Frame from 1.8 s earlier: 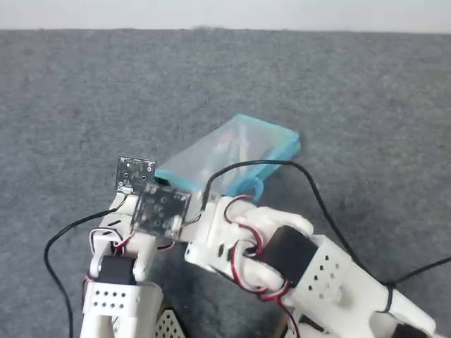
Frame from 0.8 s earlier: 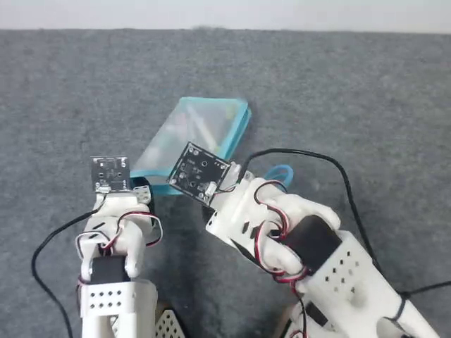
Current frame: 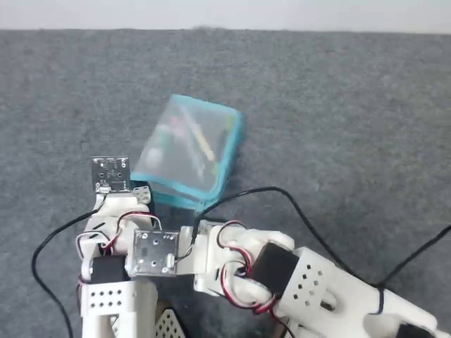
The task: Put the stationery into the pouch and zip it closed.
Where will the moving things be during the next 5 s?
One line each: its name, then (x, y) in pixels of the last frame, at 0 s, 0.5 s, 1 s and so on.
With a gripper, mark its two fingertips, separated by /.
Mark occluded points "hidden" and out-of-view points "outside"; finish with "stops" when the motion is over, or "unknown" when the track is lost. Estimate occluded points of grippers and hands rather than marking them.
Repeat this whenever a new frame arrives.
translucent blue-trimmed zip pouch: (190, 151) (184, 148) (187, 146) (187, 146) (190, 147) (208, 147) (215, 142) (219, 136) (217, 142) (223, 144) (232, 140)
green and white glue stick: (159, 145) (158, 146) (170, 142) (170, 142) (174, 142) (189, 143) hidden hidden hidden (212, 132) (216, 134)
pink eraser: (175, 128) (169, 124) (171, 123) (170, 123) (173, 124) (192, 126) (201, 120) (207, 112) (217, 116) (221, 118) (224, 117)
pale yellow pen: (200, 139) (195, 137) (197, 136) (197, 136) (200, 136) (212, 135) hidden hidden hidden (235, 131) (238, 130)
light blue pen: (192, 142) (185, 137) (190, 136) (190, 136) (193, 136) (209, 139) (218, 136) (226, 131) (230, 134) (235, 134) (239, 130)
green and black marker: (222, 146) (215, 140) (217, 138) (217, 138) (220, 139) (236, 145) (244, 146) (250, 145) (251, 150) (256, 147) (263, 144)
left gripper: (131, 177)/(139, 179) (133, 177)/(140, 179) (137, 177)/(144, 178) (139, 177)/(146, 179) (144, 177)/(152, 179) (161, 176)/(173, 179) (175, 180)/(196, 190) (188, 186)/(219, 203) (199, 190)/(230, 206) (206, 196)/(213, 200) (163, 184)/(170, 187)
right gripper: (190, 235)/(192, 228) (219, 194)/(258, 156) (210, 201)/(226, 158) (203, 198)/(222, 162) (201, 192)/(220, 164) (222, 175)/(234, 161) (230, 165)/(239, 155) (234, 156)/(241, 149) (229, 162)/(235, 156) (237, 165)/(244, 159) (246, 162)/(252, 156)

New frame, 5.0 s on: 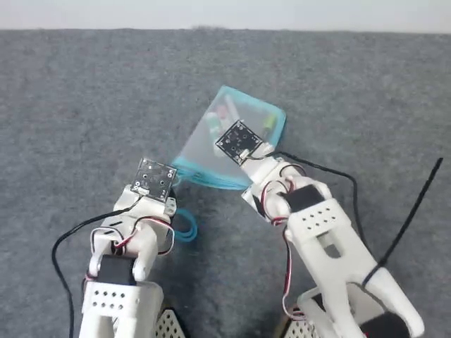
translucent blue-trimmed zip pouch: (232, 140) (240, 140) (227, 151) (235, 152) (241, 152) stops
green and white glue stick: (216, 134) (225, 136) (212, 146) (222, 149) (228, 150) (230, 152) stops
pink eraser: (224, 117) (228, 117) (218, 123) (223, 125) (226, 125) (226, 128) stops
pale yellow pen: (238, 130) (245, 129) (237, 141) (246, 142) (251, 141) stops
light blue pen: (239, 130) (244, 131) (232, 139) (238, 138) (242, 137) stops
green and black marker: (263, 144) (269, 142) (255, 153) (264, 150) (270, 147) stops
left gripper: (163, 184)/(170, 187) (161, 184)/(168, 187) (168, 191)/(175, 194) (189, 198)/(195, 202) (194, 199)/(201, 202) (181, 189)/(211, 199) (151, 182)/(197, 184) (144, 187)/(180, 188) (144, 194)/(164, 196) (144, 201)/(151, 203) (144, 201)/(151, 203)
right gripper: (246, 162)/(252, 156) (263, 159)/(270, 154) (292, 170)/(299, 166) (298, 180)/(306, 176) (300, 184)/(308, 180) (301, 185)/(309, 181) (309, 193)/(317, 189) (316, 199)/(324, 196) (321, 204)/(329, 202) (326, 209)/(333, 206) (326, 209)/(333, 207)

